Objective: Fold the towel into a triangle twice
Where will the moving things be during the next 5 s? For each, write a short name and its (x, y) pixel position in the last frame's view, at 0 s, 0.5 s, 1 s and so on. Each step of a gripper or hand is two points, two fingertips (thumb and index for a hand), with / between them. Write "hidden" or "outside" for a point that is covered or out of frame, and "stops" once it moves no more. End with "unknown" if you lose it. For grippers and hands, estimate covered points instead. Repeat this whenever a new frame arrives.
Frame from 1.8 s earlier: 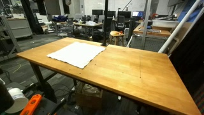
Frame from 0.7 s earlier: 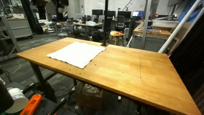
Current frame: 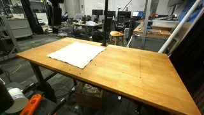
gripper: (56, 33)/(51, 26) (58, 39)/(57, 30) (69, 46)/(68, 37) (76, 54)/(75, 45) (79, 60)/(78, 52) (82, 63)/(81, 55) (82, 68)/(82, 60) (82, 70)/(82, 63) (82, 69)/(82, 65) (82, 66)/(82, 66) (82, 64)/(82, 64)

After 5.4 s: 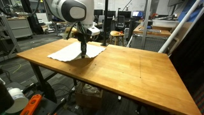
white towel: (76, 51) (75, 51) (74, 52) (74, 51) (73, 51) (72, 50) (71, 48) (71, 47) (70, 46) (70, 46) (72, 48)
white VR controller: hidden hidden hidden hidden (1, 25) (7, 25) (16, 25) (19, 24) (18, 26) stops
human hand: outside outside outside outside (1, 27)/(6, 29) (7, 28)/(12, 29) (16, 28)/(22, 29) (20, 27)/(26, 28) (19, 29)/(26, 29) stops
gripper: (83, 58)/(83, 58) (84, 52)/(84, 51) (76, 46)/(76, 46) (71, 41)/(71, 41) (72, 40)/(72, 40) (70, 37)/(70, 37) (67, 37)/(67, 37) (67, 34)/(67, 34) stops

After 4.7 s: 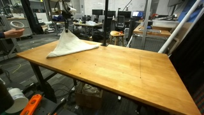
white towel: (70, 46) (72, 49) stops
white VR controller: (17, 26) (18, 26) hidden hidden hidden hidden hidden hidden hidden hidden (0, 43)
human hand: (18, 29)/(25, 29) (18, 29)/(25, 30) (0, 31)/(3, 32) outside outside outside outside outside outside outside (1, 43)/(3, 45)
gripper: (67, 33)/(67, 33) (67, 34)/(67, 34) (68, 34)/(68, 34) (63, 36)/(62, 38) (51, 35)/(46, 37) (44, 44)/(35, 44) (41, 48)/(33, 47) (44, 51)/(36, 47) (48, 54)/(41, 50) (49, 57)/(43, 53) (49, 58)/(46, 56)

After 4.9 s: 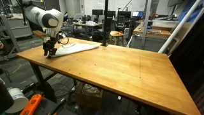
white towel: (72, 49) (73, 49) (75, 48) (76, 48) (76, 47) (77, 46) (79, 45) (82, 46) (83, 45) stops
white VR controller: (0, 43) hidden (1, 31) (5, 30) (13, 29) (24, 29) (36, 30) (43, 30) (43, 29) (43, 29) (30, 23)
human hand: (1, 43)/(3, 45) outside (1, 34)/(5, 35) (5, 33)/(11, 34) (15, 32)/(21, 32) (25, 31)/(31, 32) (36, 32)/(42, 33) (43, 33)/(49, 34) (44, 32)/(51, 32) (44, 31)/(50, 33) (31, 26)/(39, 27)
gripper: (49, 59)/(45, 56) (49, 56)/(49, 56) (53, 52)/(53, 52) (54, 47)/(54, 47) (57, 43)/(57, 43) (65, 39)/(65, 39) (74, 35)/(74, 35) (81, 36)/(81, 36) (85, 35)/(85, 35) stops

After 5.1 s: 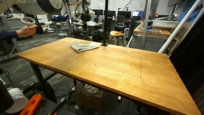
gripper: (85, 35)/(85, 35) (81, 30)/(80, 30) stops

